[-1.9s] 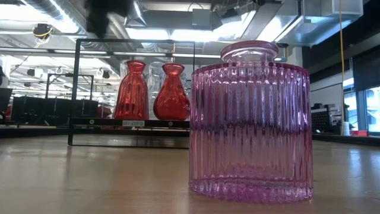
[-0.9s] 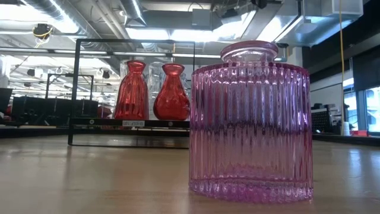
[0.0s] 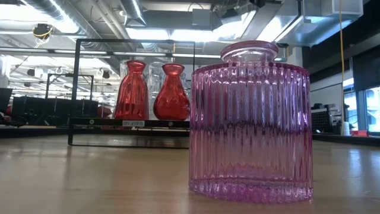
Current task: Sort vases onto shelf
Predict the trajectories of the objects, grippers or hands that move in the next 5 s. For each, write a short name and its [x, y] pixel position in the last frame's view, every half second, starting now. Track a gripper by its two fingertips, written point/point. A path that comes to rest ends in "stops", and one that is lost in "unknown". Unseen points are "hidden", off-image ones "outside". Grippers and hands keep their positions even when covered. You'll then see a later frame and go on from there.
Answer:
clear textured glass vase: hidden hidden hidden hidden hidden hidden hidden [1, 98] [8, 101] [15, 105] [23, 108]
robot's left gripper: outside outside outside outside outside outside outside outside [76, 98]/[60, 100] [82, 94]/[71, 93] [36, 88]/[25, 90]

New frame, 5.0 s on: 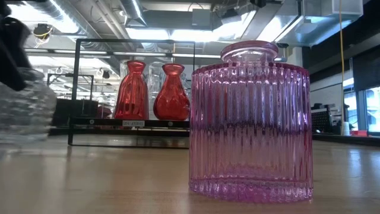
clear textured glass vase: [23, 108] [10, 96] [40, 86] [71, 80] [93, 78] [115, 81] hidden hidden hidden hidden hidden
robot's left gripper: [36, 88]/[25, 90] [3, 76]/outside [43, 70]/[47, 73] [68, 68]/[75, 68] [89, 68]/[98, 68] [115, 72]/[121, 72] [123, 76]/[123, 75] [130, 92]/[128, 91] [136, 96]/[133, 95] [136, 96]/[133, 95] [138, 95]/[135, 94]

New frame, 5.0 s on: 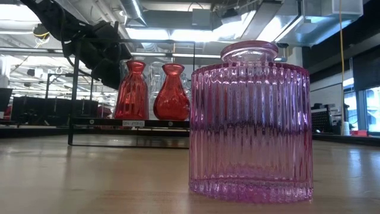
red cylindrical bottle vase: hidden hidden hidden hidden hidden hidden hidden [290, 87] [226, 81] [209, 81] [193, 81]
red tapered ribbed vase: [132, 91] [132, 91] [132, 91] [132, 91] [132, 91] [132, 91] [132, 91] [132, 91] [130, 91] [123, 91] [115, 91]
red pear-shaped vase: [172, 93] [172, 93] [172, 93] [172, 93] [172, 93] [172, 93] [172, 93] [172, 93] [170, 93] [157, 93] [144, 92]
robot's left gripper: [138, 95]/[135, 94] [144, 82]/[143, 81] [134, 49]/[136, 41] outside outside outside outside outside outside outside outside
robot's right gripper: outside outside outside outside/[320, 1] outside outside outside [281, 48]/[281, 48] [222, 55]/[222, 55] [205, 52]/[205, 52] [193, 50]/[193, 50]

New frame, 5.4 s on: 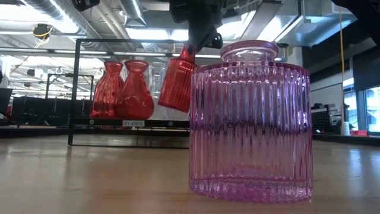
red cylindrical bottle vase: [179, 80] [181, 81] [182, 85] [177, 88] [173, 88] stops
robot's right gripper: [189, 50]/[189, 50] [190, 53]/[190, 53] [187, 55]/[188, 58] [174, 52]/[177, 57] [169, 50]/[172, 55] [168, 42]/[171, 47] [223, 21]/[226, 26] outside outside outside outside

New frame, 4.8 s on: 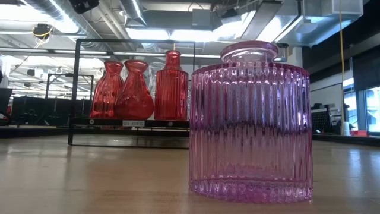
pink teardrop textured vase: hidden hidden hidden hidden hidden hidden [328, 56] [244, 15] [220, 6] [216, 6] [213, 6]
robot's left gripper: outside outside outside outside [100, 1]/outside [115, 1]/outside outside outside [226, 2]/outside [232, 3]/outside outside
robot's right gripper: outside outside outside outside outside outside [332, 31]/[332, 31] outside outside outside outside

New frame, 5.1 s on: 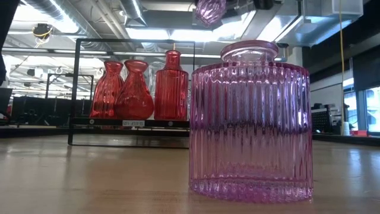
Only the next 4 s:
pink teardrop textured vase: [212, 6] [198, 24] [183, 16] [154, 21] [137, 49] hidden hidden hidden hidden
robot's left gripper: outside [218, 22]/[220, 18] [208, 10]/[211, 6] [162, 6]/[164, 1] [145, 59]/[147, 56] [164, 82]/[164, 79] [166, 83]/[165, 80] [159, 76]/[158, 73] [162, 83]/[163, 81]

